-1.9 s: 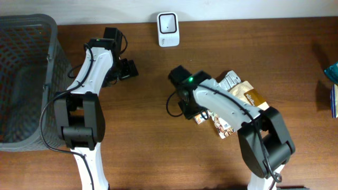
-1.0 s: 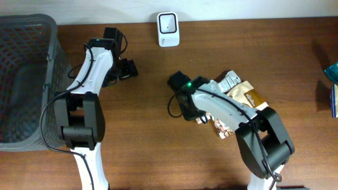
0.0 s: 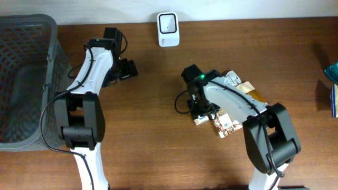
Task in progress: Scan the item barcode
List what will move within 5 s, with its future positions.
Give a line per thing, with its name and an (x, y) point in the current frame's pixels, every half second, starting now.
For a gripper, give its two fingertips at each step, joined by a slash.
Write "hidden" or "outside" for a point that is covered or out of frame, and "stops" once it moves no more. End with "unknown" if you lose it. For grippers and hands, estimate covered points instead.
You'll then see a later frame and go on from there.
small orange packet: (199, 115) (201, 112) (200, 112) (190, 114) (190, 114) (189, 114) (186, 112) (183, 113) (178, 100) (175, 87) (179, 83)
robot's right gripper: (196, 116)/(208, 112) (196, 111)/(206, 109) (196, 110)/(207, 109) (181, 111)/(192, 110) (189, 107)/(197, 101) (189, 112)/(194, 110) (188, 109)/(199, 110) (186, 111)/(186, 111) (182, 98)/(182, 98) (176, 86)/(177, 86) (182, 83)/(182, 83)

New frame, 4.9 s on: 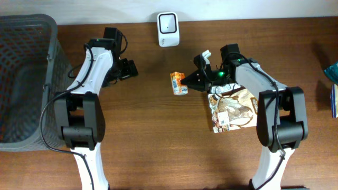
small orange packet: (179, 83) hidden hidden hidden (186, 12) hidden (321, 76) (312, 88) (316, 89) hidden hidden
robot's right gripper: (182, 83)/(182, 83) (189, 84)/(189, 84) (185, 12)/(185, 12) (172, 18)/(172, 18) (179, 11)/(180, 11) (242, 12)/(242, 12) (331, 73)/(332, 74) (321, 80)/outside (318, 53)/outside (229, 75)/(251, 86) (228, 97)/(244, 115)

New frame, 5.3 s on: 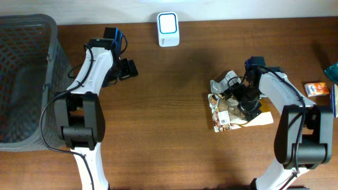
beige and brown food pouch: (241, 109) (240, 109) (239, 109) (232, 104) (210, 98) (202, 107) (201, 110) (200, 110) (200, 110) (200, 111) (200, 117)
white printed wrapper: (226, 83) (226, 84) (226, 84) (220, 80) (220, 74) hidden hidden hidden hidden (217, 75) (217, 75)
robot's right gripper: (228, 100)/(243, 119) (233, 109)/(240, 118) (237, 113)/(239, 114) (233, 106)/(233, 106) (211, 98)/(211, 98) (200, 108)/(202, 107) (204, 102)/(228, 103) (213, 93)/(234, 98) (207, 93)/(226, 99) (207, 97)/(225, 103) (198, 104)/(221, 105)

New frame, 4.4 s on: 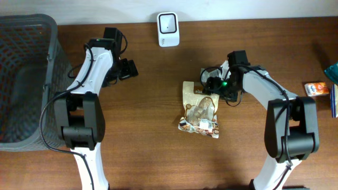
beige and brown food pouch: (200, 110) (200, 116) (200, 122) (201, 120) (202, 118) (198, 112) (198, 111) (198, 111) (200, 110) (204, 108) (209, 107)
robot's right gripper: (204, 93)/(221, 98) (204, 100)/(226, 103) (199, 113)/(223, 116) (198, 114)/(221, 118) (204, 115)/(212, 116) (205, 104)/(211, 105) (186, 118)/(209, 112) (171, 138)/(187, 119) (179, 133)/(194, 117) (189, 121)/(198, 113) (193, 117)/(196, 115)

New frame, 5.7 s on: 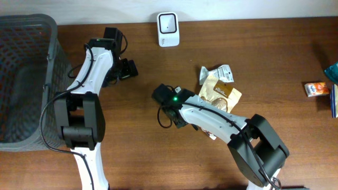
beige and brown food pouch: (213, 106) (213, 106) (213, 107) (188, 102) (179, 107) (175, 115) (171, 123) (170, 125) (168, 124) (171, 119) (196, 104)
robot's right gripper: (187, 116)/(193, 112) (185, 118)/(191, 115) (191, 115)/(191, 115) (169, 99)/(169, 99) (171, 95)/(171, 95) (178, 102)/(199, 100) (165, 117)/(186, 115) (165, 124)/(187, 122) (165, 121)/(184, 122) (175, 123)/(175, 123) (202, 102)/(202, 102)

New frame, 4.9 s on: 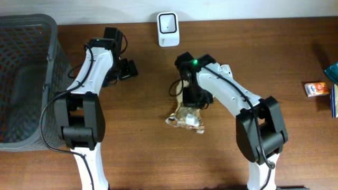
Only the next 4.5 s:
beige and brown food pouch: (188, 107) (226, 94) (237, 109) (236, 109) (236, 109) (236, 109) (242, 107) (241, 111) (210, 103) (164, 96)
robot's right gripper: (196, 108)/(196, 108) (228, 94)/(228, 94) (237, 109)/(237, 109) (208, 120)/(229, 112) (216, 139)/(237, 128) (223, 127)/(238, 119) (232, 119)/(234, 119) (225, 116)/(225, 116) (197, 99)/(198, 99) (162, 93)/(162, 93)

